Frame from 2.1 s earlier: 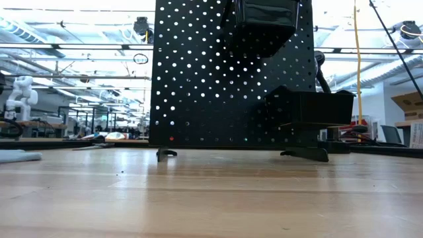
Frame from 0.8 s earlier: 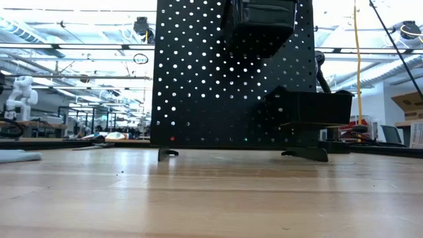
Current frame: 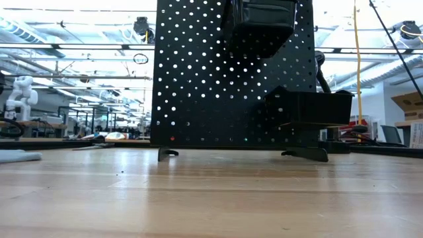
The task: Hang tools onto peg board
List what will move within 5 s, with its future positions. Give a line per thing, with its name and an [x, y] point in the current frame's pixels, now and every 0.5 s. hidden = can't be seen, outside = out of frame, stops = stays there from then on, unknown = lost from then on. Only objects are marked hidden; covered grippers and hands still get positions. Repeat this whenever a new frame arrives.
black pegboard: [235, 75] [235, 75] [235, 75] [235, 75] [234, 75] [230, 75] [225, 75] stops

